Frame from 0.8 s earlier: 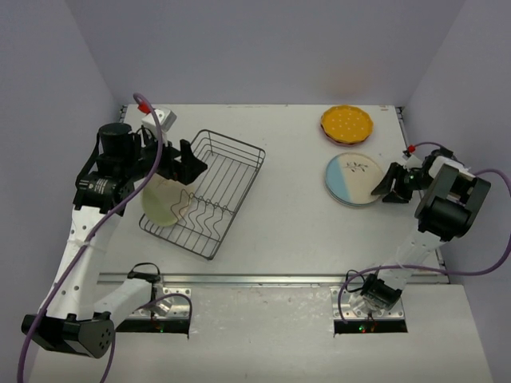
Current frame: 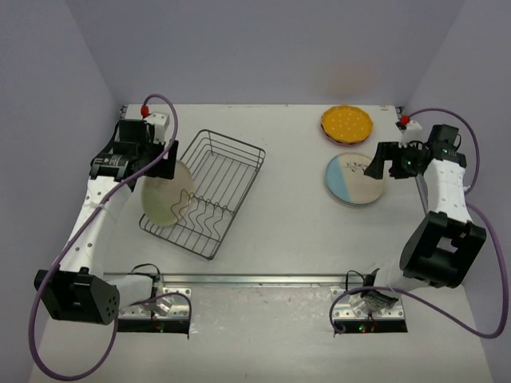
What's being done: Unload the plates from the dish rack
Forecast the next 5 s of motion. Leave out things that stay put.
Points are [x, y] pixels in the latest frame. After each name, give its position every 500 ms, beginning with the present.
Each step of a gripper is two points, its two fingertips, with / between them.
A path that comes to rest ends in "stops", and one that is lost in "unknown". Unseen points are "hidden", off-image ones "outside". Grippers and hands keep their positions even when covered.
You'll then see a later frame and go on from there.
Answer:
green and cream plate: [168, 192] [170, 193] [174, 187] [180, 170] [223, 203] [232, 206] [296, 187] [357, 170] [364, 169] [360, 171] [357, 175]
robot's left gripper: [147, 163]/[171, 169] [160, 175]/[169, 176] [169, 181]/[171, 182] [167, 143]/[169, 144] [218, 189]/[219, 190] [220, 190]/[220, 191] [205, 168]/[221, 182] [202, 165]/[220, 178] stops
robot's right gripper: [366, 172]/[387, 171] [353, 172]/[371, 162] [347, 172]/[361, 161] [336, 178]/[348, 168] [284, 194]/[290, 181] [253, 200]/[254, 199] [306, 182]/[306, 182] [373, 181]/[374, 182] [381, 178]/[382, 179] [377, 179]/[378, 181] [373, 183]/[376, 187]

